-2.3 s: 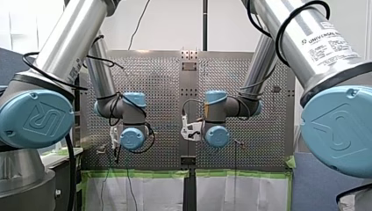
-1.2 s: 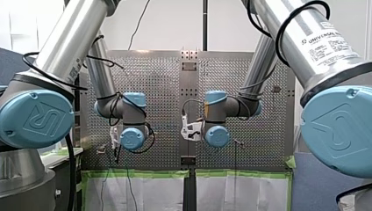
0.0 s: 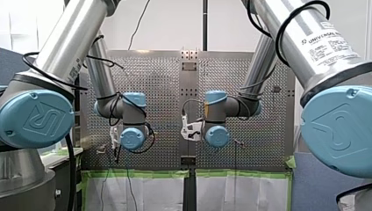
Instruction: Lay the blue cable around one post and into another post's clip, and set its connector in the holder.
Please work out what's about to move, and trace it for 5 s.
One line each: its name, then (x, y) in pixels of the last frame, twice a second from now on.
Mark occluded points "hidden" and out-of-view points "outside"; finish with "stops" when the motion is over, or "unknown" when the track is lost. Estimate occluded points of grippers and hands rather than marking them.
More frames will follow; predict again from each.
robot's left gripper: (146, 128) (146, 128) (146, 128) (146, 128) (146, 128) (146, 128) (146, 128) (146, 128) (146, 128) (145, 135) (143, 143)
robot's right gripper: (202, 125) (202, 125) (202, 125) (202, 125) (202, 125) (202, 125) (202, 125) (202, 125) (202, 125) (200, 131) (202, 150)

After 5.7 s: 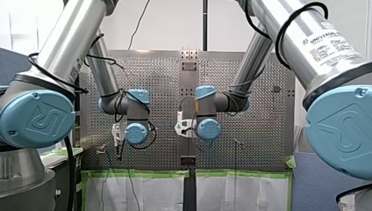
blue cable with connector: (130, 150) (129, 139) (125, 129) (120, 121) (113, 113) (105, 106) (104, 102) (107, 101) (104, 102) stops
robot's left gripper: (146, 126) (143, 115) (131, 97) (125, 78) (114, 64) (106, 52) (106, 42) (101, 39) (101, 51) (102, 61) (105, 68)
robot's right gripper: (197, 128) (191, 102) (187, 69) (181, 60) (176, 58) (170, 54) (167, 47) (165, 46) (165, 54) (167, 64) (171, 69)

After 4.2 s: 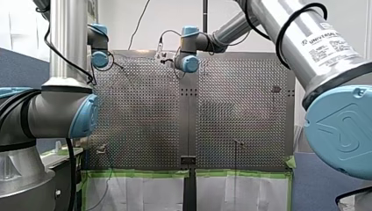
blue cable with connector: (103, 103) (104, 104) (104, 105) (105, 107) (108, 107) (112, 108) (115, 108) (117, 108) (121, 107) (130, 104) (145, 100)
robot's left gripper: (102, 57) (104, 65) (106, 71) (110, 77) (110, 78) (110, 79) (111, 79) stops
robot's right gripper: (166, 59) (169, 66) (172, 70) (177, 78) (179, 82) (181, 88) (186, 101) (196, 110) (208, 118) (229, 131) (250, 157)

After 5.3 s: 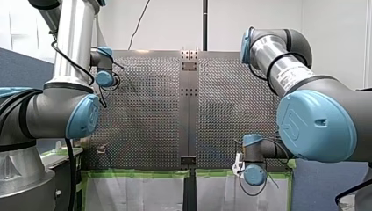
blue cable with connector: (151, 104) (157, 105) (163, 106) (163, 113) (162, 119) (160, 123) (159, 124) (159, 124) (159, 125) (158, 126) (157, 127)
robot's right gripper: (259, 171) (268, 171) (279, 182) (291, 178) (275, 169) (269, 155) (271, 143) (269, 122) (272, 128) (267, 131) (266, 138)

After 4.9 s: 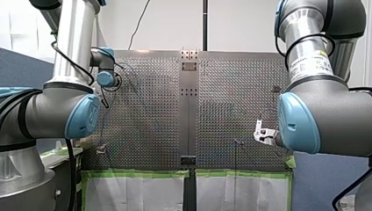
robot's left gripper: (115, 82) (116, 82) (115, 84) (110, 85) (109, 88) (108, 83) (106, 81) (113, 85) (127, 92) (137, 96) (147, 97)
robot's right gripper: (265, 137) (263, 140) (259, 141) (258, 141) (257, 141) (256, 140) (255, 140) (253, 139) (253, 139) (253, 144) (250, 143)

